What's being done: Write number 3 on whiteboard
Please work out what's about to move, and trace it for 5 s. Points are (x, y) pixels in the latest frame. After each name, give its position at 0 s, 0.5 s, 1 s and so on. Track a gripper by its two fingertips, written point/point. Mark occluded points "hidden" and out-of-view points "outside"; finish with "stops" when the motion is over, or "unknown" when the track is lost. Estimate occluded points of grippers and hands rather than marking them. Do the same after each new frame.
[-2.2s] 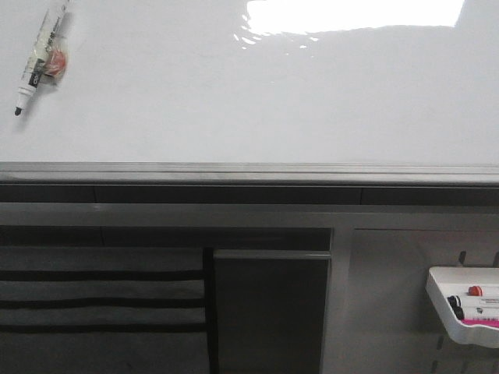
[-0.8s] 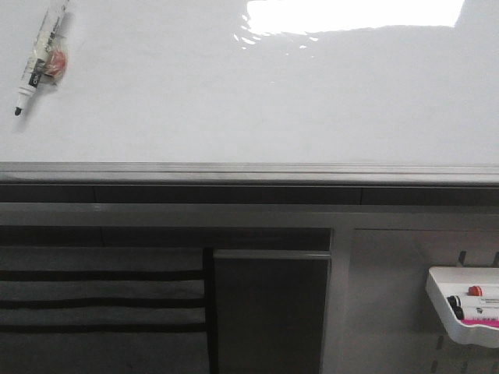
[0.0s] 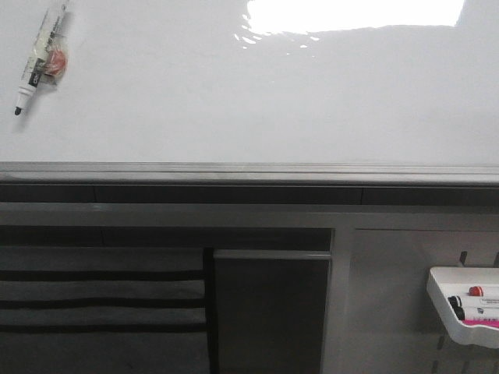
black whiteboard marker with taped red magnet: (44, 53) (44, 53) (44, 53) (45, 51) (46, 50) (51, 47) (59, 43) (152, 49) (201, 40) (246, 28) (290, 15)
left gripper: outside outside outside outside (45, 86)/(50, 53) (44, 88)/(43, 57) (42, 92)/(33, 62) (106, 120)/(104, 74) (99, 98)/(99, 56) (79, 65)/(80, 31) (59, 32)/(61, 5)
right gripper: outside outside outside outside (429, 42)/(477, 48) (454, 41)/(485, 48) (497, 39)/(497, 48) (339, 37)/(365, 35) (311, 28)/(328, 19) (321, 18)/(328, 11) (332, 8)/(329, 2)

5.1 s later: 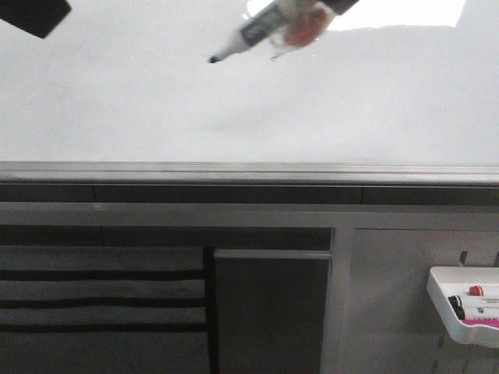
black whiteboard marker with taped red magnet: (299, 12) (416, 44) (343, 8) (291, 41) (284, 75) (265, 106) (281, 86) (294, 54) (274, 37) (260, 30) (260, 30)
left gripper: (55, 25)/(58, 0) (11, 48)/(9, 28) (12, 47)/(12, 25) (12, 47)/(12, 25) (12, 47)/(12, 25) (12, 47)/(12, 25) (12, 46)/(12, 24) (39, 63)/(37, 33) (134, 87)/(129, 37) (214, 88)/(207, 27) (217, 81)/(211, 26)
right gripper: (334, 6)/(329, 0) (449, 45)/(455, 23) (373, 3)/(382, 0) (305, 34)/(320, 34) (299, 69)/(315, 68) (279, 101)/(297, 99) (301, 84)/(315, 73) (328, 56)/(339, 35) (318, 42)/(327, 16) (302, 36)/(312, 11) (302, 36)/(312, 11)

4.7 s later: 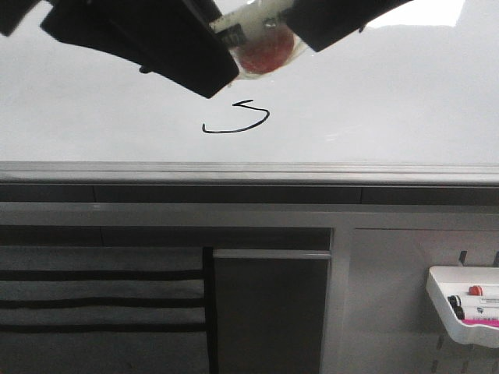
black whiteboard marker with taped red magnet: (260, 30) (260, 30) (220, 27) (130, 34) (84, 44) (38, 53) (20, 57) stops
left gripper: (223, 84)/(215, 23) (214, 79)/(209, 28) (187, 70)/(180, 24) (104, 62)/(98, 34) (63, 44)/(60, 22) (21, 27)/(22, 10) outside outside outside outside outside
right gripper: (302, 36)/(312, 11) (301, 36)/(312, 11) (316, 24)/(335, 8) (416, 0)/(434, 0) outside outside outside outside outside outside outside

